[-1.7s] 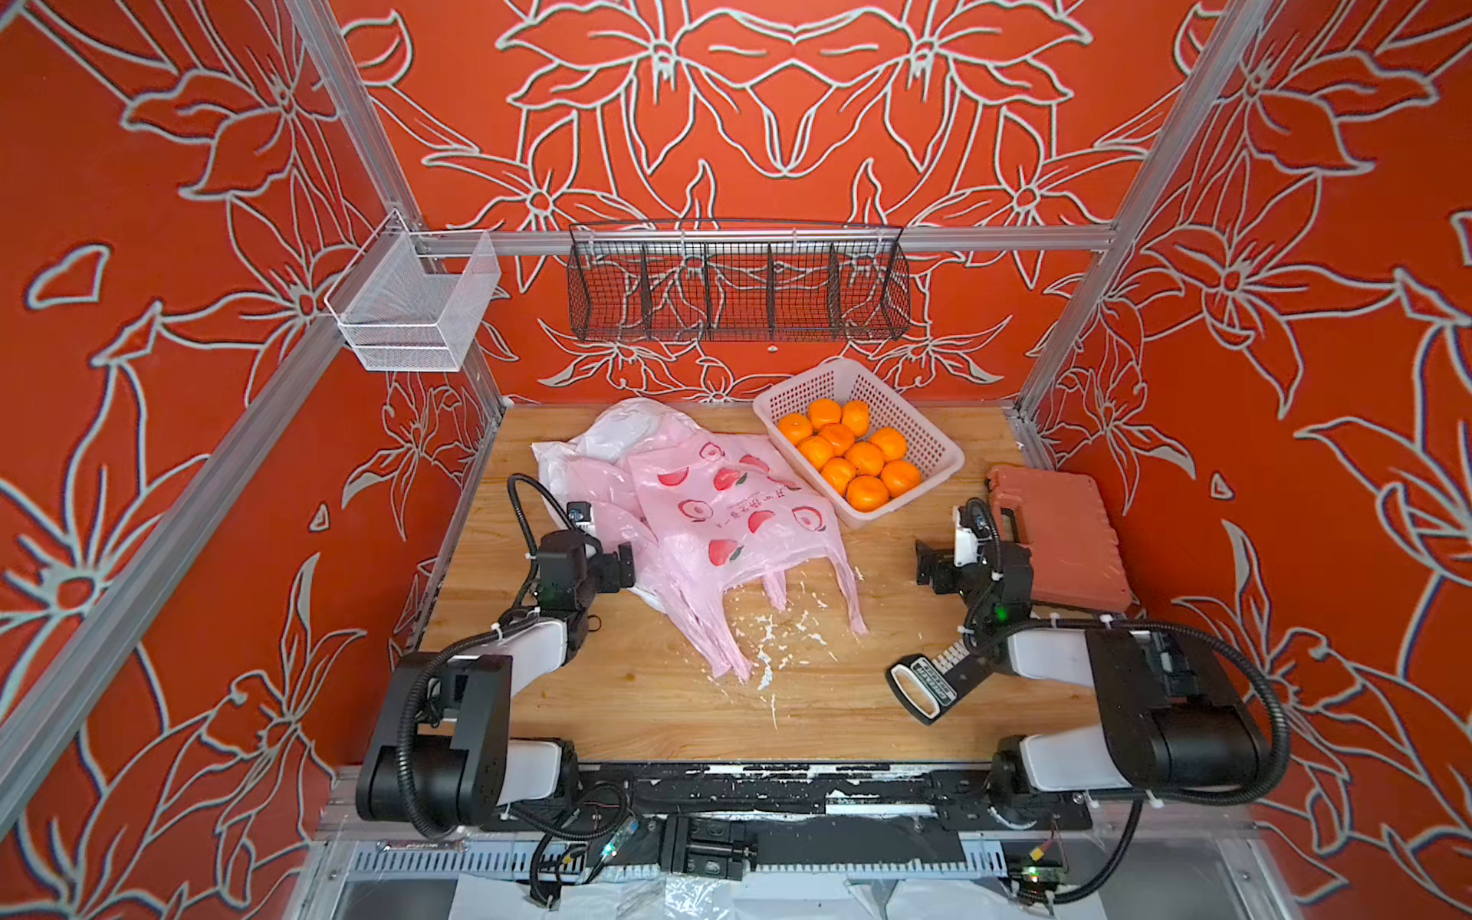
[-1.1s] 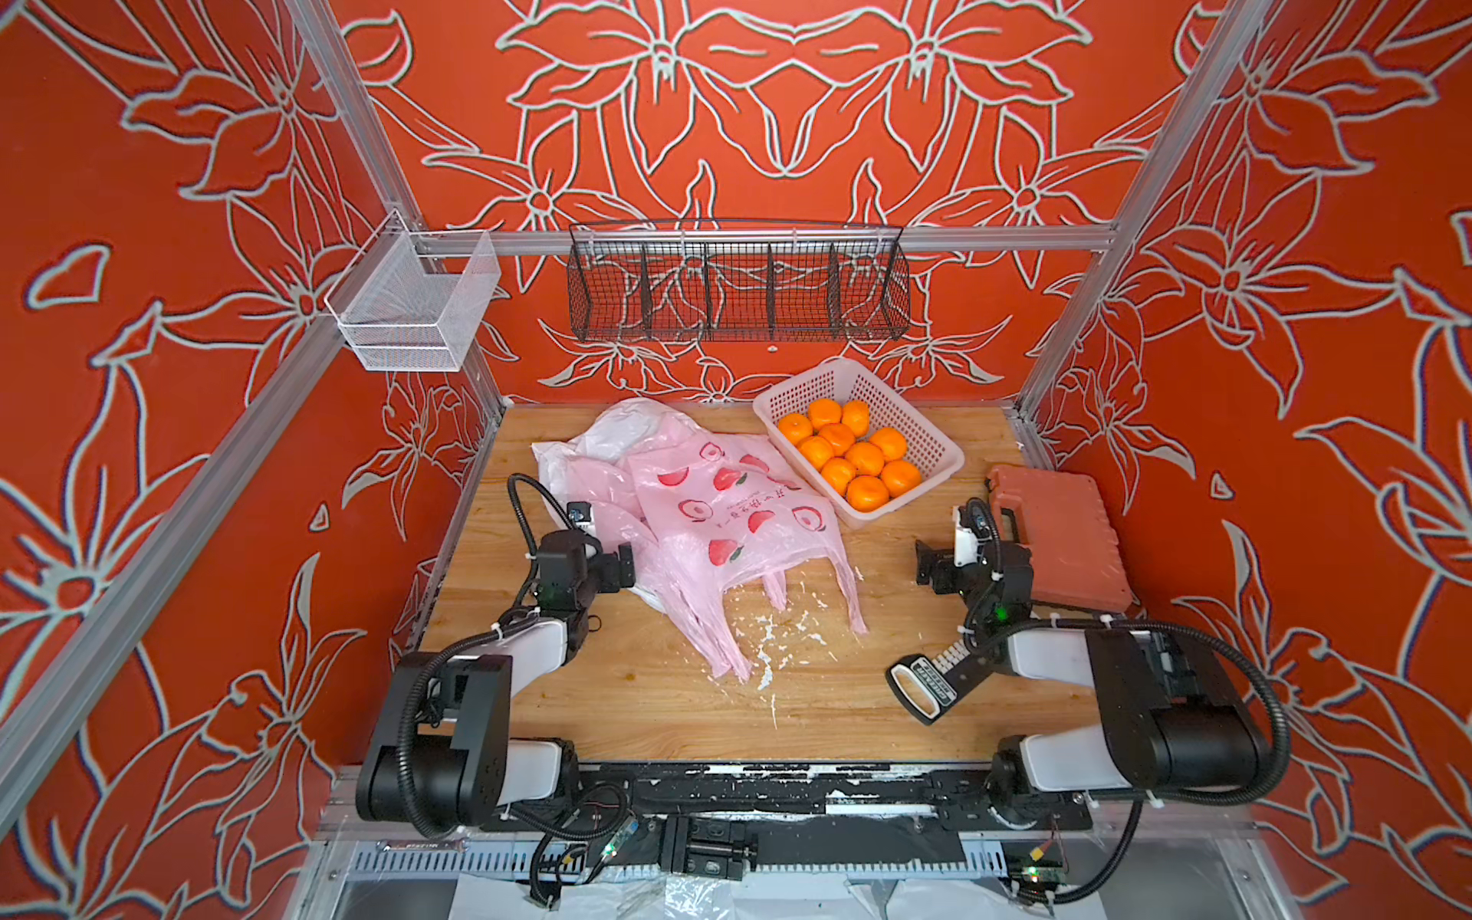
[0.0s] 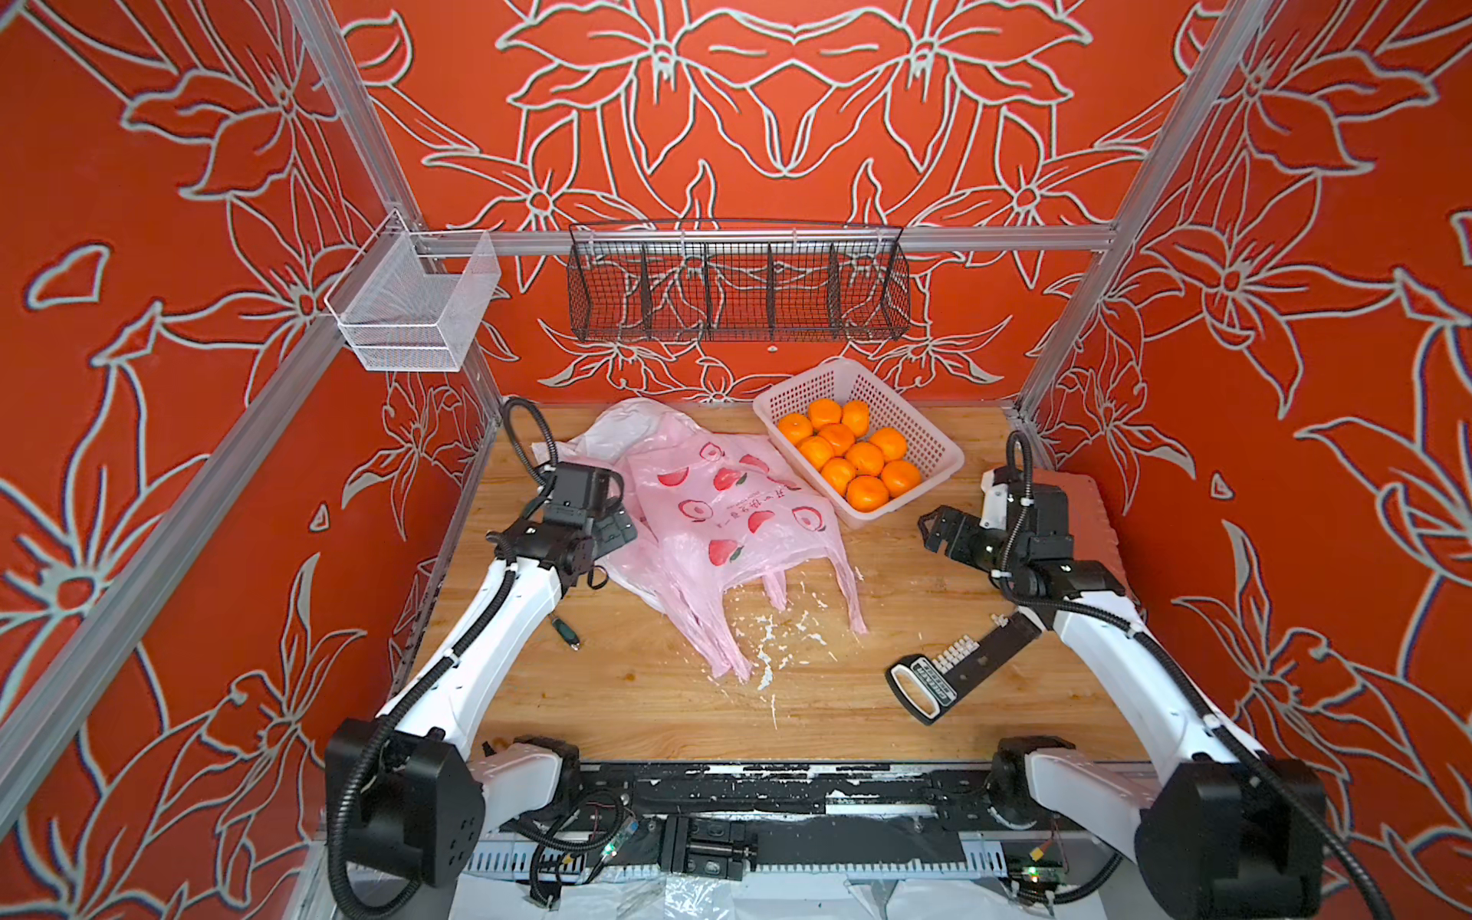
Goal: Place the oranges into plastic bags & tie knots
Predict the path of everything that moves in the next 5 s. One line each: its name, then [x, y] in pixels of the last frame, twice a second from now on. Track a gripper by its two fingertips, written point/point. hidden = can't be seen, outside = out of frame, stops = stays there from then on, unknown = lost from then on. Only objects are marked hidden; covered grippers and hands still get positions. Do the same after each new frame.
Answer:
pink printed plastic bag: [736, 511] [736, 511] [736, 511] [736, 507] [736, 501] [736, 501] [735, 499] [734, 497] [727, 504] [744, 474] [783, 459]
left gripper: [633, 540]/[621, 517] [687, 583]/[687, 555] [741, 626]/[752, 593] [748, 614]/[760, 583] [757, 596]/[768, 566] [766, 582]/[777, 554] [759, 568]/[769, 546] [752, 554]/[761, 538] [717, 521]/[722, 505] [720, 479]/[722, 463] [754, 459]/[754, 452]
right gripper: [927, 545]/[925, 517] [890, 588]/[891, 560] [853, 630]/[858, 603] [852, 613]/[855, 596] [858, 584]/[858, 570] [844, 573]/[844, 563] [845, 560]/[845, 551] [846, 547]/[846, 538] [858, 488]/[848, 469] [886, 493]/[871, 457] [902, 484]/[907, 455]

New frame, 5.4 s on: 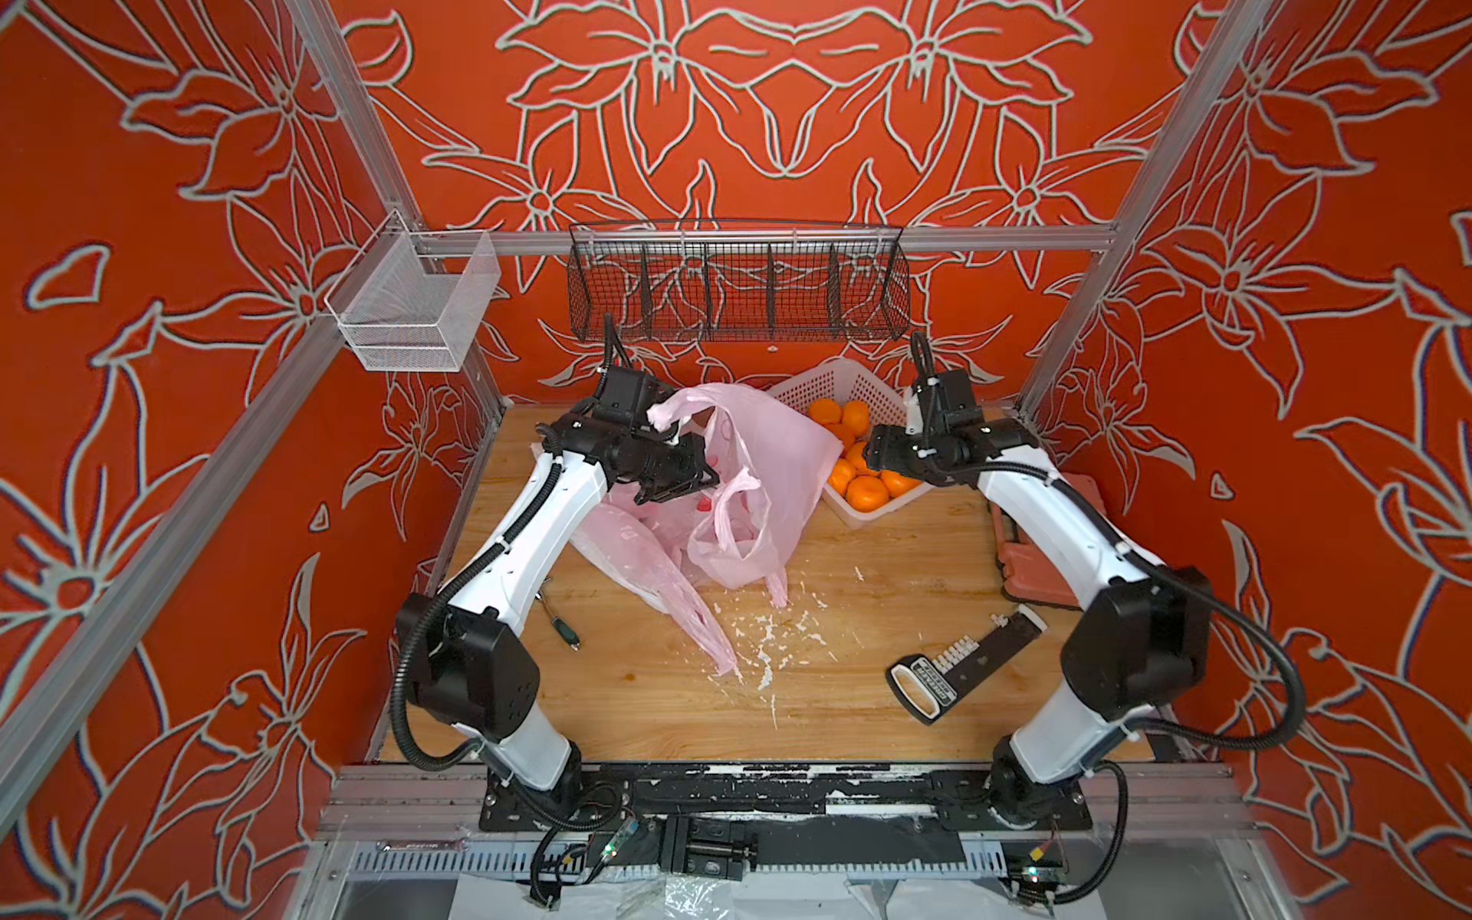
pink printed plastic bag: [752, 478] [739, 472] [721, 476] [715, 472] [713, 472] [712, 472] [711, 474] [712, 481] [718, 490] stops
orange: [865, 458] [865, 458] [865, 458] [865, 459] [877, 464] [840, 441] [765, 432] [720, 439] hidden hidden hidden
left gripper: [718, 481]/[718, 474] [715, 472]/[715, 465] [702, 478]/[702, 471] [699, 475]/[699, 468] [699, 471]/[699, 464] [702, 468]/[702, 461] [700, 467]/[700, 460] [693, 468]/[693, 461] [679, 468]/[679, 462] stops
right gripper: [872, 465]/[874, 435] [859, 456]/[855, 430] [867, 458]/[843, 437] [874, 460]/[846, 445] [887, 467]/[862, 450] [858, 463]/[833, 434] [781, 455]/[761, 423] [759, 461]/[744, 425] [831, 479]/[813, 440] [848, 480]/[833, 455] [852, 477]/[826, 462]

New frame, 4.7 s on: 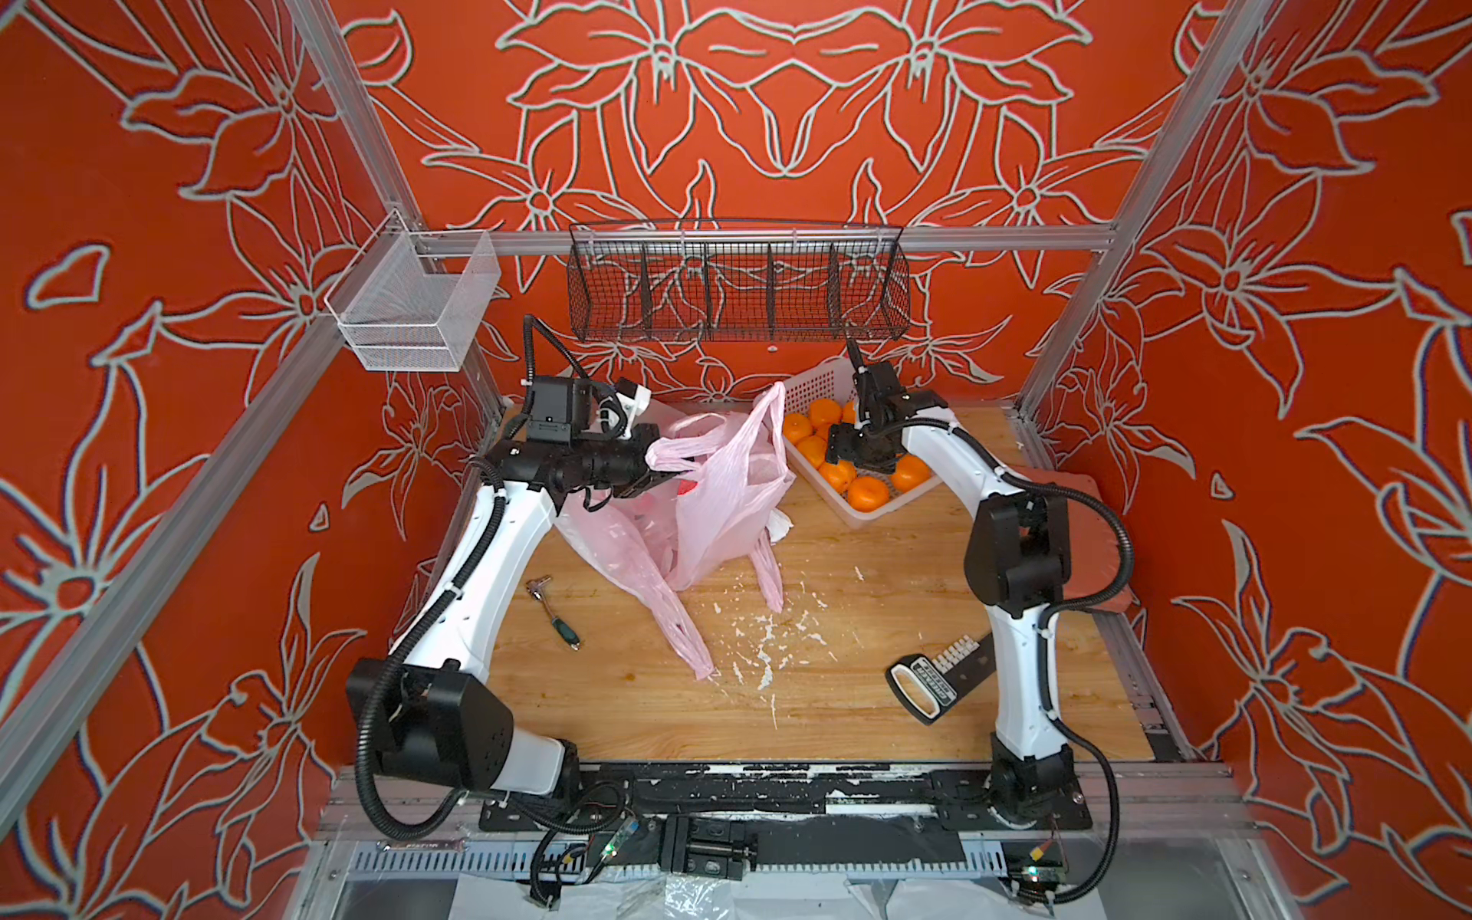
pink printed plastic bag: [722, 490] [722, 490] [722, 488] [725, 488] [724, 490] [713, 497] [715, 499] [711, 501] [716, 513] stops
orange: [837, 474] [839, 481] [854, 482] [844, 457] [795, 454] [750, 490] [757, 495] [747, 506] [739, 533] [734, 550] [734, 550]
right gripper: [851, 474]/[828, 455] [853, 481]/[823, 467] [866, 486]/[842, 469] [859, 467]/[836, 444] [812, 467]/[793, 443] [768, 499]/[745, 478] [770, 506]/[750, 485] [759, 517]/[738, 497] [804, 520]/[783, 490] [850, 515]/[829, 485] [879, 506]/[853, 489]

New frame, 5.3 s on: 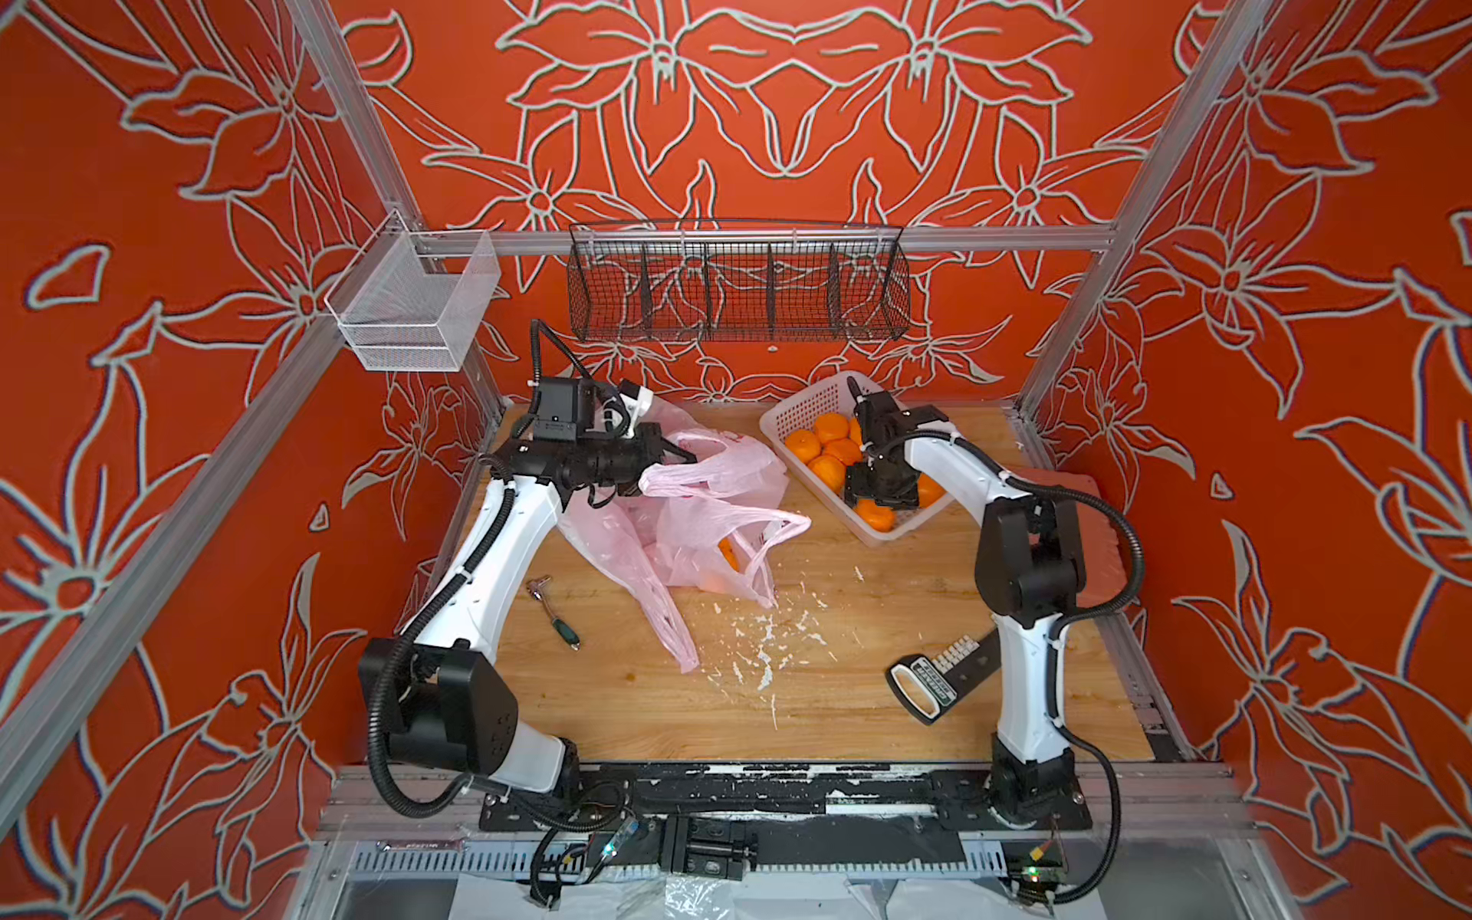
orange: [715, 575] [715, 575] [715, 575] [716, 575] [720, 577] [731, 576] [743, 575] stops
orange: [876, 513] [878, 512] [873, 493] [784, 505] [726, 545] [723, 559] [734, 563] [734, 563] [731, 561] hidden hidden
right gripper: [879, 511]/[846, 495] [888, 512]/[859, 500] [881, 500]/[857, 481] [799, 519]/[776, 496] [748, 550]/[721, 525] [737, 549]/[713, 526] [739, 549]/[712, 525] [738, 563]/[717, 532] [708, 576]/[719, 554] [703, 571]/[725, 561] [713, 563]/[727, 550]

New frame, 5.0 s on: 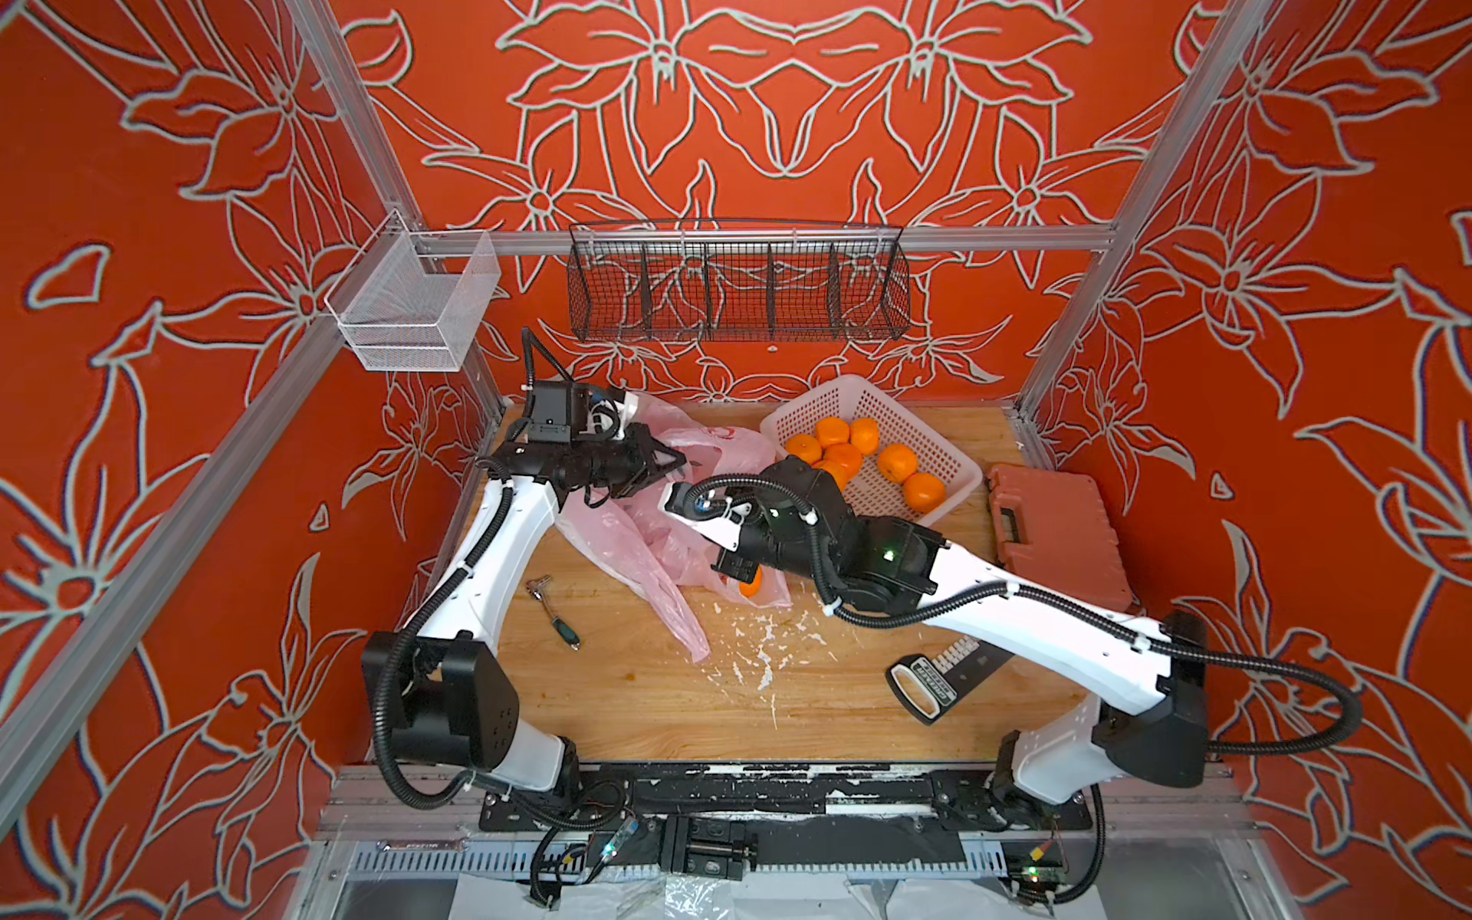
pink printed plastic bag: [727, 520] [731, 511] [759, 524] [759, 523] [752, 516] [752, 506] [757, 515] [759, 524] [746, 515] stops
orange: [745, 580] [736, 573] hidden hidden hidden hidden hidden [713, 580] stops
left gripper: [685, 462]/[685, 455] [669, 504]/[678, 462] [774, 577]/[735, 552] [840, 628]/[826, 597] [861, 635]/[856, 611] [819, 577]/[812, 563] [753, 478]/[748, 465] [699, 386]/[697, 377] stops
right gripper: [713, 563]/[727, 550] [761, 407]/[752, 386] [764, 403]/[757, 388] [776, 395]/[769, 384] [780, 391]/[776, 382] [796, 382]/[791, 370] [813, 393]/[808, 380] [826, 407]/[821, 393] [839, 415]/[863, 384] [816, 400]/[835, 367] [793, 392]/[812, 360]

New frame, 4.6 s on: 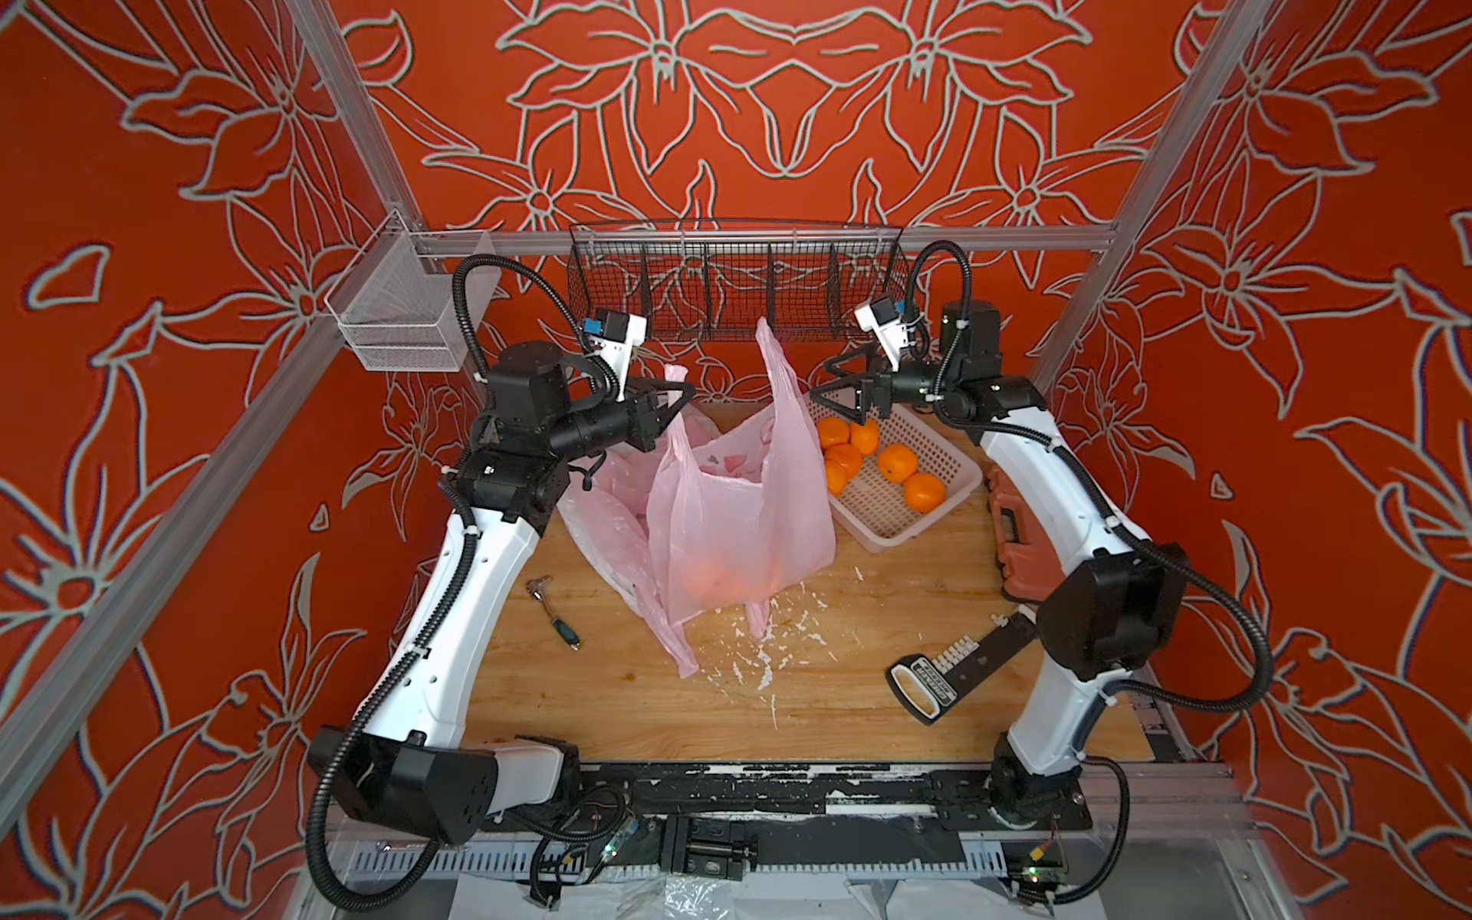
pink printed plastic bag: [743, 513] [742, 513] [741, 513] [741, 513] [741, 513] [741, 513] [741, 513] [763, 491] [761, 522] [765, 536] [773, 543]
orange: [711, 575] [711, 575] [711, 575] [711, 575] [711, 575] [711, 575] [711, 575] [727, 551] [708, 571] [719, 579] [741, 582]
orange: hidden hidden hidden hidden hidden hidden hidden [784, 547] [742, 562] [742, 566] [754, 566]
left gripper: [692, 391]/[690, 384] [692, 392]/[690, 385] [692, 393]/[690, 386] [692, 393]/[690, 386] [692, 393]/[690, 386] [691, 393]/[688, 386] [688, 393]/[686, 386] [715, 393]/[713, 386] [739, 441]/[716, 416] [759, 437]/[736, 407] [780, 416]/[761, 386]
right gripper: [810, 396]/[826, 363] [788, 392]/[808, 359] [767, 387]/[791, 355] [756, 389]/[782, 358] [750, 397]/[777, 369] [754, 395]/[774, 373] [766, 386]/[771, 375] [788, 393]/[791, 386] [790, 442]/[792, 435] [784, 460]/[786, 453] [777, 469]/[780, 462]

